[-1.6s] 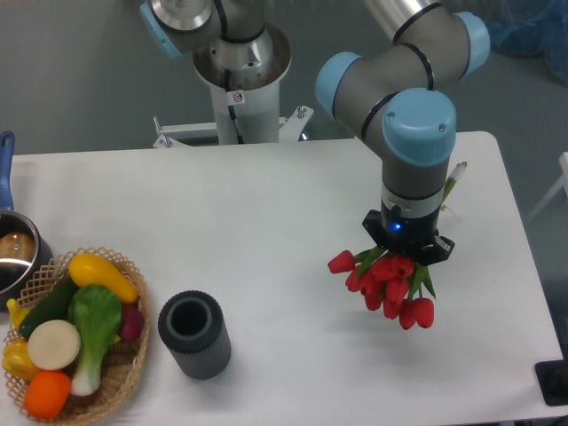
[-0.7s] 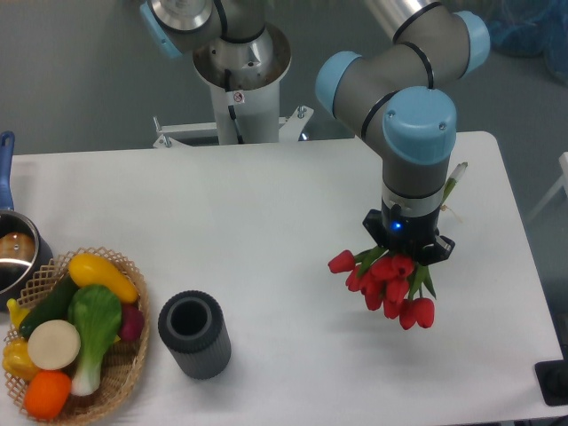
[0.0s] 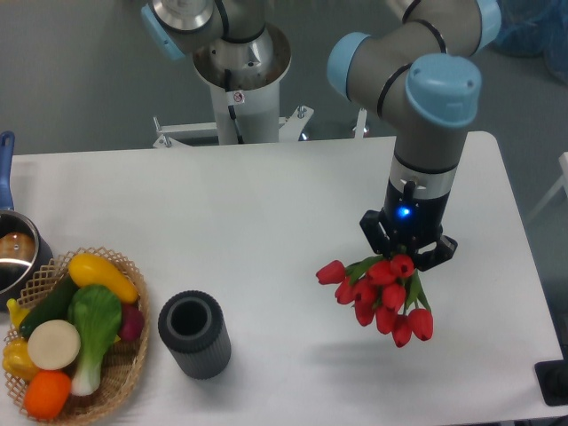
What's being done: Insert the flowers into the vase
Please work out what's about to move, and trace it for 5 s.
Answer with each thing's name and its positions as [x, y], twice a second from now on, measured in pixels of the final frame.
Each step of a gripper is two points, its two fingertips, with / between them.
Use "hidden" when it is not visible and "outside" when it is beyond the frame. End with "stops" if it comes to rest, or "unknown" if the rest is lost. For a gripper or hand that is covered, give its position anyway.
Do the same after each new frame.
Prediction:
red tulip bouquet: [385, 280] [342, 297] [304, 307] [283, 290] [263, 274] [244, 260] [213, 257] [174, 265] [168, 277] [163, 289] [159, 297]
gripper: [396, 277]/[396, 277] [356, 302]/[356, 302] [310, 306]/[308, 304] [288, 298]/[284, 296] [264, 283]/[259, 278] [250, 275]/[242, 266] [220, 274]/[212, 264] [185, 282]/[178, 272] [175, 291]/[170, 284] [175, 304]/[171, 297] [168, 308]/[163, 300]

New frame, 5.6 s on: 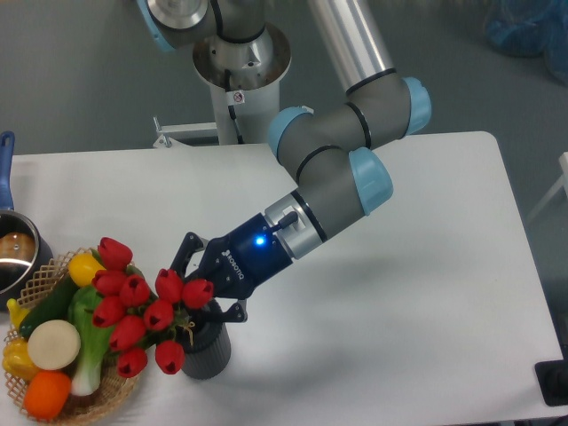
red tulip bouquet: [155, 311] [156, 313] [159, 313] [170, 311] [189, 307] [201, 304] [196, 305] [191, 306] [189, 304] [192, 300] [193, 300]
gripper: [157, 323]/[153, 315] [161, 324]/[156, 315] [165, 329]/[156, 312] [181, 337]/[154, 289] [208, 332]/[176, 283] [226, 327]/[191, 278] [237, 323]/[201, 277] [280, 314]/[239, 272] [358, 293]/[308, 258] [400, 276]/[347, 250] [445, 248]/[394, 229]

